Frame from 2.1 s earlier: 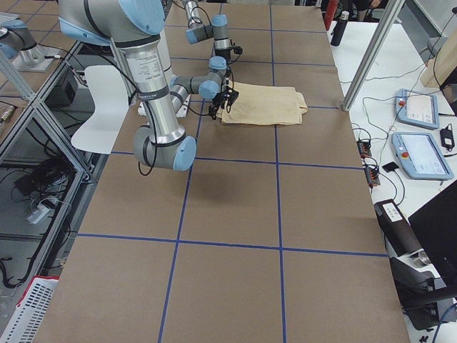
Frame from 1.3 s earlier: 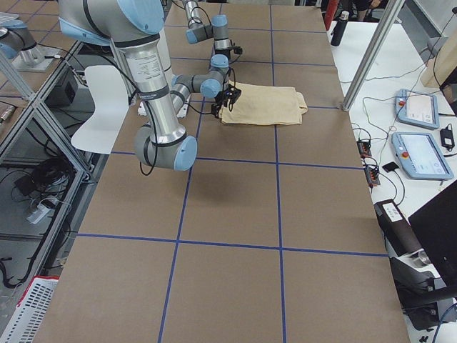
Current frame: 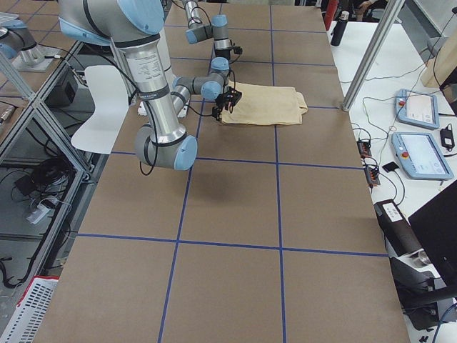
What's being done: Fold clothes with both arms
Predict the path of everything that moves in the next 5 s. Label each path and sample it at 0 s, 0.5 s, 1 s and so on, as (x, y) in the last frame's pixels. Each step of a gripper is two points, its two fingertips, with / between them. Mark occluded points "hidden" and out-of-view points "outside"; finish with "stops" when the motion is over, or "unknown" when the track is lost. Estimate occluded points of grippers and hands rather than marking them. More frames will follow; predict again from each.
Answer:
pale yellow shirt: (262, 104) (262, 104) (262, 104) (262, 104) (262, 105) (262, 105) (259, 105) (252, 106) (247, 106) (253, 106) (257, 106)
robot's left gripper: (227, 84)/(227, 85) (227, 85)/(227, 85) (227, 85)/(227, 85) (227, 84)/(227, 85) (227, 85)/(227, 85) (227, 84)/(227, 84) (227, 84)/(227, 84) (218, 84)/(218, 84) (210, 81)/(210, 81) (222, 73)/(222, 73) (247, 69)/(247, 69)
robot's right gripper: (226, 110)/(218, 120) (225, 111)/(218, 120) (224, 112)/(218, 120) (224, 113)/(219, 120) (223, 115)/(220, 119) (222, 115)/(222, 115) (222, 111)/(221, 112) (211, 111)/(211, 111) (210, 110)/(210, 110) (231, 103)/(231, 103) (251, 99)/(251, 99)

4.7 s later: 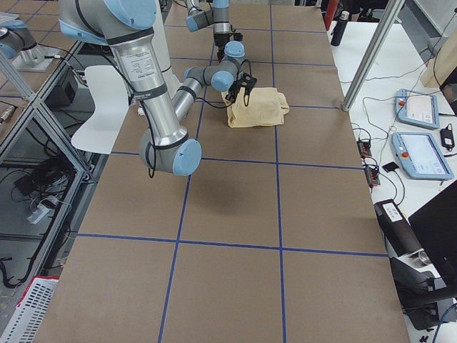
pale yellow shirt: (255, 106) (259, 105) (264, 105) stops
robot's left gripper: (233, 69)/(233, 69) (259, 72)/(259, 72) (273, 77)/(273, 77) (277, 81)/(277, 81) (277, 82)/(278, 82) (278, 78)/(282, 79) (278, 66)/(284, 68) (279, 59)/(284, 62) stops
robot's right gripper: (241, 100)/(241, 100) (260, 99)/(260, 99) (272, 101)/(272, 101) (278, 106)/(278, 107) (279, 107)/(279, 107) (286, 99)/(280, 109) (276, 89)/(271, 101) (266, 91)/(264, 102) (267, 98)/(267, 108) (278, 98)/(279, 108) (290, 94)/(292, 104)

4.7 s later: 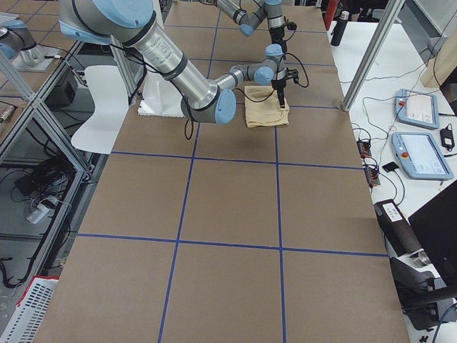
robot's left gripper: (279, 57)/(284, 60) (280, 55)/(285, 58) (280, 54)/(285, 56) (279, 54)/(285, 56) (279, 54)/(285, 56) (279, 54)/(285, 56) (281, 48)/(287, 51) (285, 33)/(287, 37) (286, 13)/(285, 19) outside/(282, 3) outside/(276, 0)
robot's right gripper: (285, 97)/(286, 107) (292, 90)/(295, 100) (282, 93)/(284, 104) (274, 96)/(276, 106) (282, 97)/(285, 106) (288, 95)/(291, 104) (295, 88)/(299, 98) (296, 94)/(300, 105) (298, 120)/(303, 132) (299, 161)/(307, 177) (297, 184)/(304, 203)

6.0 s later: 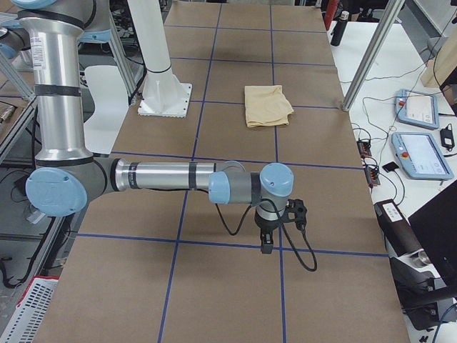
robot's right gripper: (263, 224)/(265, 248) (247, 231)/(246, 257) (245, 228)/(243, 254) (250, 217)/(246, 242) (252, 207)/(248, 232) (251, 209)/(247, 233) (251, 210)/(247, 234) (250, 210)/(246, 234) (249, 216)/(244, 240) stops

